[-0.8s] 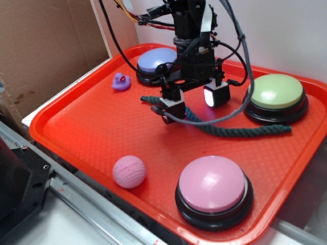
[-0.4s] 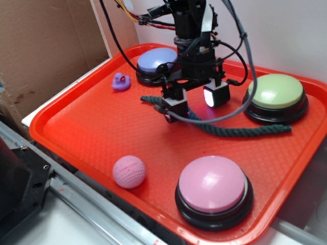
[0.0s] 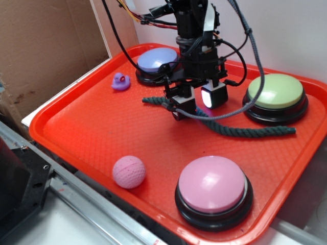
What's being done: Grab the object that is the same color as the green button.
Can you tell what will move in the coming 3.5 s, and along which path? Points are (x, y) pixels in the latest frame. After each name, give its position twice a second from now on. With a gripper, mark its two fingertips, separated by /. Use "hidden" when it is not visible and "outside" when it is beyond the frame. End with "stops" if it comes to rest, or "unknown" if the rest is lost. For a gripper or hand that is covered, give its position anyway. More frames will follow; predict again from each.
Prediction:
dark green rope: (215, 126) (212, 125) (218, 86) (226, 25) (183, 9) (135, 7) (127, 9) (120, 11)
robot's right gripper: (206, 119)/(185, 126) (199, 119)/(187, 123) (209, 70)/(198, 74) outside/(209, 3) outside outside outside (106, 3)/(106, 7)

